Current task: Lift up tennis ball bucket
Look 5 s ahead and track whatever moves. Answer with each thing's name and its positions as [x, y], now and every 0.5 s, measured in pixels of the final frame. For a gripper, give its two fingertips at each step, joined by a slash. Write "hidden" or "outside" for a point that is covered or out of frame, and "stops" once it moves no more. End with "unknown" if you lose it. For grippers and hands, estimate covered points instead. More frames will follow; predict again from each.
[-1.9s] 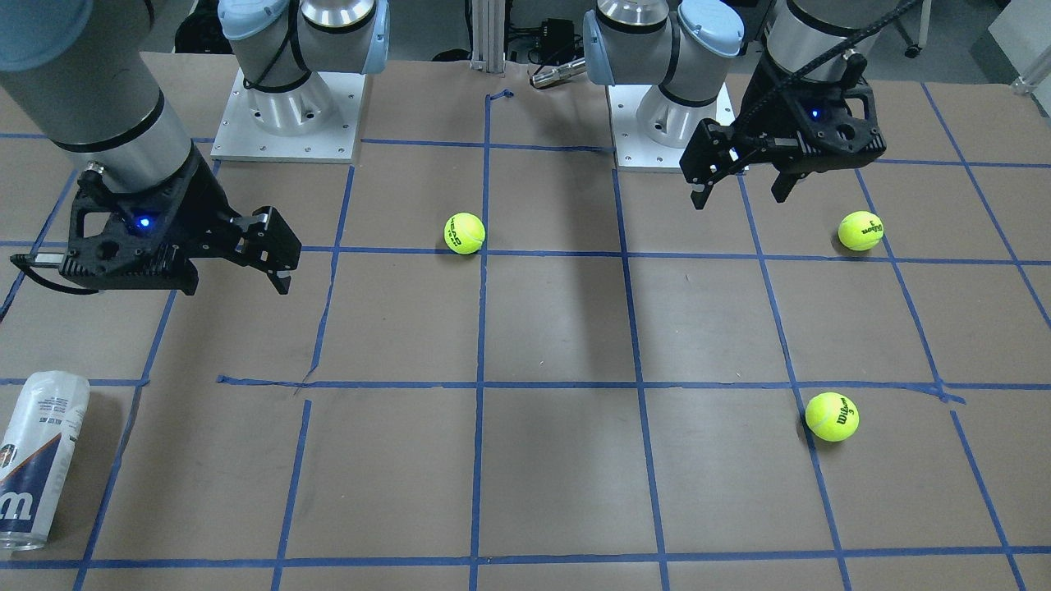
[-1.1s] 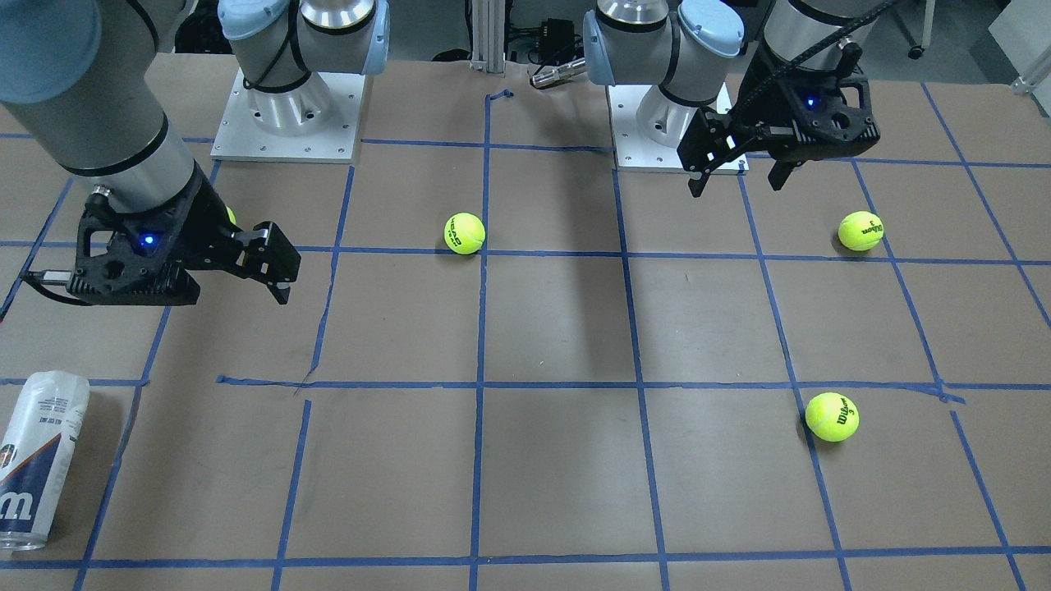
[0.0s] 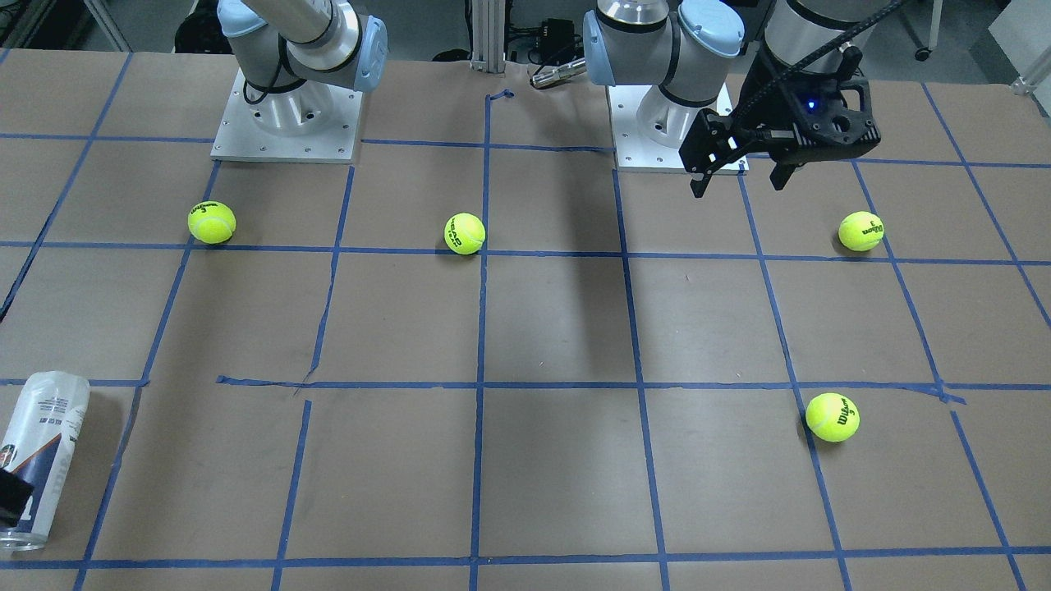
clear tennis ball can with white and blue label: [36, 458] [36, 458] [36, 458] [38, 457] [41, 456] [44, 455] [119, 424] [195, 392] [294, 383] [419, 399] [479, 412]
robot's left gripper: [767, 189]/[695, 196] [763, 188]/[692, 194] [764, 187]/[692, 194] [763, 187]/[692, 193] [767, 187]/[695, 194] [768, 187]/[696, 194] [769, 185]/[697, 191] [787, 181]/[714, 190] [867, 179]/[796, 192] [909, 181]/[837, 190] [913, 182]/[842, 191]
robot's right gripper: outside [14, 560]/outside [38, 548]/outside [45, 540]/outside [49, 540]/outside [51, 537]/outside [48, 525]/outside [189, 484]/[121, 513] [380, 422]/[334, 471] [536, 379]/[527, 430] [564, 388]/[570, 435]

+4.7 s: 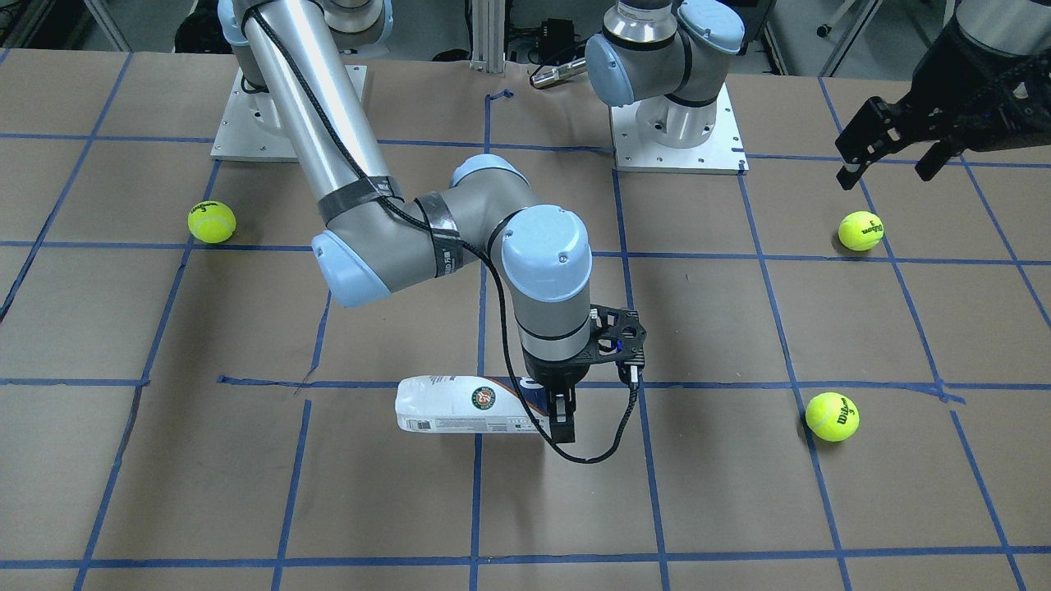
clear tennis ball can with white and blue label: [476, 405] [481, 418] [487, 431] [488, 419] [489, 399] [489, 388] [489, 399] [489, 400] [489, 401] [498, 408] [544, 428]
robot's left gripper: [913, 181]/[841, 190] [918, 183]/[847, 191] [929, 189]/[859, 197] [887, 254]/[828, 259] [801, 322]/[753, 321] [692, 367]/[646, 365] [625, 396]/[581, 391] [582, 408]/[538, 402] [559, 392]/[517, 388] [544, 395]/[523, 397] [561, 436]/[556, 438]
robot's right gripper: [559, 382]/[561, 431] [563, 389]/[569, 436] [537, 397]/[539, 458] [421, 395]/[393, 466] [264, 334]/[190, 395] [273, 287]/[179, 315] [332, 254]/[237, 268] [322, 252]/[229, 266] [303, 262]/[209, 274] stops

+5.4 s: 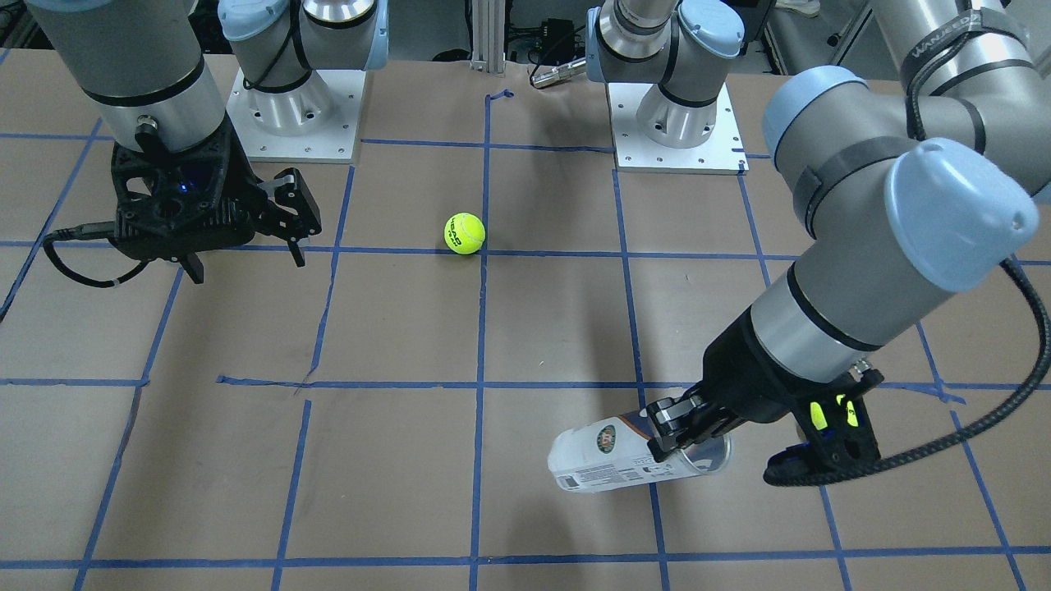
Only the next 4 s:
clear tennis ball can with white and blue label: [639, 453] [630, 456] stops
robot's left gripper: [647, 454]/[644, 455] [649, 448]/[644, 447] [604, 464]/[600, 463] [585, 454]/[581, 453] [580, 445]/[558, 440] [614, 418]/[533, 401] [707, 359]/[617, 348] [814, 319]/[730, 320] [823, 266]/[743, 270]
robot's right gripper: [299, 262]/[207, 277] [299, 260]/[208, 275] [299, 259]/[207, 274] [296, 256]/[203, 271] [295, 253]/[202, 268] [294, 254]/[201, 269] [295, 253]/[202, 268] [294, 254]/[200, 269] [289, 246]/[194, 255]

